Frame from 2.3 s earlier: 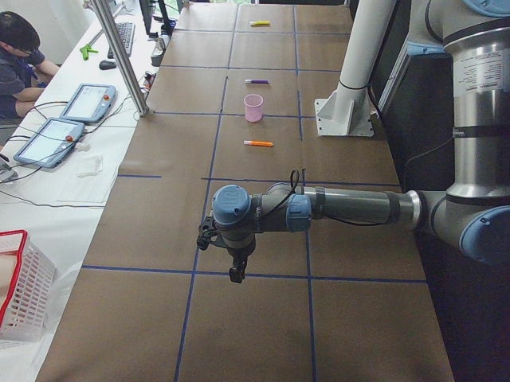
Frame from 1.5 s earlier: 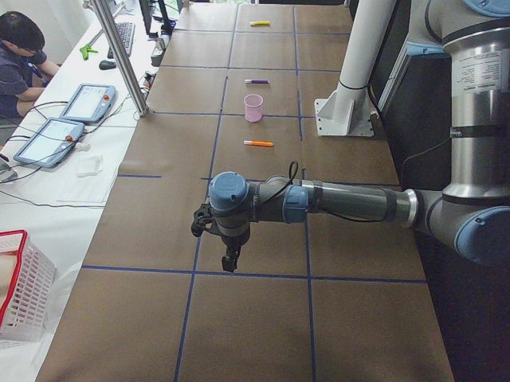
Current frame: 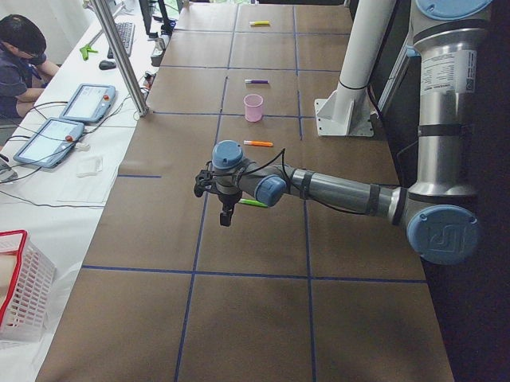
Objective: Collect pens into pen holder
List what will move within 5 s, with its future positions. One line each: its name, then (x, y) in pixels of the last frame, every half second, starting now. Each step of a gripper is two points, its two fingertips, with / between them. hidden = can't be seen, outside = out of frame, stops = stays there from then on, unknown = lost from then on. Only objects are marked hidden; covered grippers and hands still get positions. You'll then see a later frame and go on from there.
green marker pen: (252, 202) (252, 202) (252, 202) (248, 195) (236, 171) (223, 148) (231, 131) (238, 114) (246, 97) (249, 100) (251, 104)
robot's left gripper: (230, 223)/(235, 202) (240, 213)/(244, 194) (245, 208)/(248, 195) (246, 205)/(247, 199) (237, 196)/(238, 192) (219, 150)/(220, 147) (224, 103)/(225, 100) (233, 86)/(235, 84) (241, 94)/(242, 91) (242, 96)/(247, 87) (242, 100)/(249, 87)

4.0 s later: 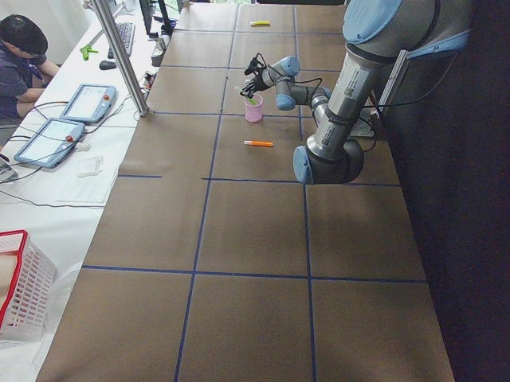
green marker pen: (246, 96) (249, 100) (252, 104) (253, 107) (253, 107) (253, 107) (253, 107) (253, 107) (253, 107) hidden hidden
yellow marker pen: (260, 23) (260, 23) (260, 23) (260, 23) (260, 23) (260, 23) (258, 22) (254, 21) (251, 20) (236, 18) (227, 23)
robot's left gripper: (241, 94)/(243, 92) (242, 96)/(247, 87) (242, 100)/(249, 87) (241, 118)/(250, 105) (241, 120)/(250, 108) (241, 118)/(250, 106) (241, 118)/(250, 105) (241, 118)/(250, 106) (242, 119)/(250, 107) (242, 122)/(250, 110) (242, 127)/(249, 114)
robot's right gripper: (258, 3)/outside (258, 3)/outside (259, 3)/outside (259, 9)/(257, 3) (259, 19)/(257, 12) (257, 25)/(255, 19) (257, 26)/(256, 22) (255, 26)/(255, 24) (245, 21)/(244, 20) (229, 13)/(228, 12) (220, 18)/(220, 18)

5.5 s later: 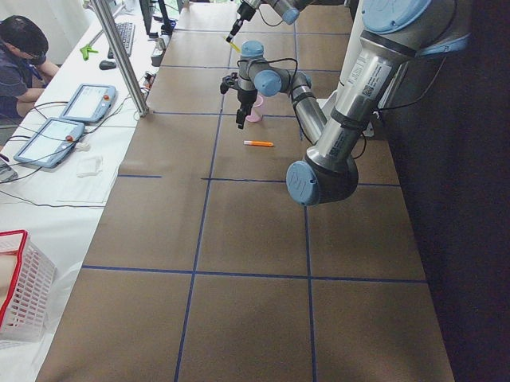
yellow marker pen: (233, 45) hidden hidden hidden hidden (254, 97) hidden hidden hidden hidden hidden
robot's left gripper: (241, 129)/(248, 116) (242, 130)/(248, 117) (242, 131)/(248, 118) (242, 130)/(247, 117) (242, 130)/(247, 117) (242, 130)/(247, 116) (242, 130)/(247, 116) (243, 131)/(247, 117) (244, 136)/(246, 123) (245, 146)/(247, 135) (246, 148)/(248, 139)
robot's right gripper: (226, 39)/(226, 38) (235, 60)/(236, 60) (246, 72)/(246, 71) (251, 79)/(251, 78) (250, 82)/(250, 81) (249, 87)/(249, 86) (248, 90)/(250, 86) (245, 87)/(247, 79) (238, 73)/(240, 64) (234, 59)/(233, 50) (234, 58)/(233, 49)

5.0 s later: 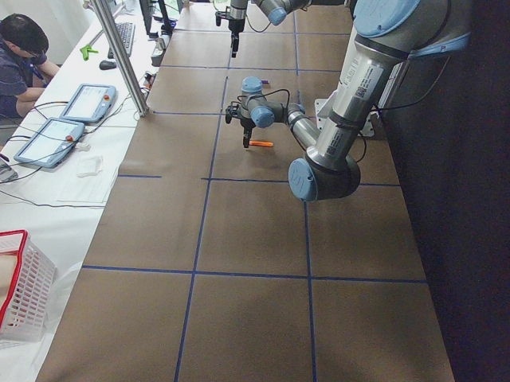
orange marker pen: (258, 143) (258, 143) (258, 143) (257, 137) (252, 116) (246, 96) (246, 86) (246, 87) (248, 93) (253, 101) (253, 103)
robot's left gripper: (246, 148)/(248, 139) (249, 147)/(250, 139) (251, 146)/(252, 141) (251, 143)/(252, 141) (242, 119)/(242, 117) (236, 90)/(237, 87) (240, 82)/(241, 80) (239, 84)/(240, 82) (238, 87)/(241, 85) (237, 87)/(247, 79) (235, 90)/(247, 80)

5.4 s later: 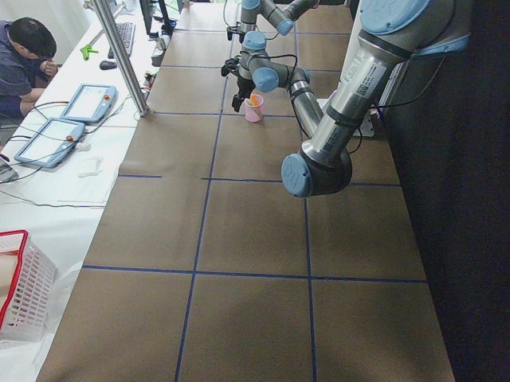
robot's left gripper: (237, 107)/(247, 95) (237, 121)/(246, 107) (238, 121)/(246, 107) (238, 121)/(246, 107) (238, 121)/(246, 107) (238, 122)/(246, 108) (237, 131)/(245, 118) (236, 138)/(244, 125) stops
robot's right gripper: (243, 67)/(242, 58) (250, 80)/(250, 71) (252, 83)/(252, 75) (254, 85)/(254, 79) (255, 84)/(255, 82) (247, 80)/(247, 79) (232, 68)/(233, 67) (235, 69)/(236, 68) (243, 76)/(244, 75) (248, 85)/(248, 84) (247, 87)/(248, 85)

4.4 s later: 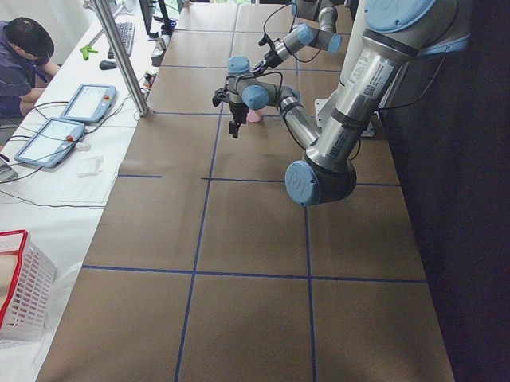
robot's left gripper: (236, 138)/(244, 125) (236, 138)/(244, 124) (236, 137)/(244, 124) (236, 136)/(244, 123) (234, 135)/(242, 122) (214, 144)/(227, 131) (196, 189)/(210, 170) (218, 243)/(227, 218) (235, 264)/(241, 236) (239, 274)/(244, 246) (242, 280)/(247, 252)
robot's right gripper: (248, 83)/(248, 82) (248, 86)/(248, 85) (247, 89)/(248, 85) (245, 91)/(247, 82) (237, 80)/(239, 71) (229, 52)/(228, 43) (228, 20)/(224, 13) (248, 7)/(245, 1) (254, 7)/(252, 1) (257, 5)/outside (258, 5)/outside

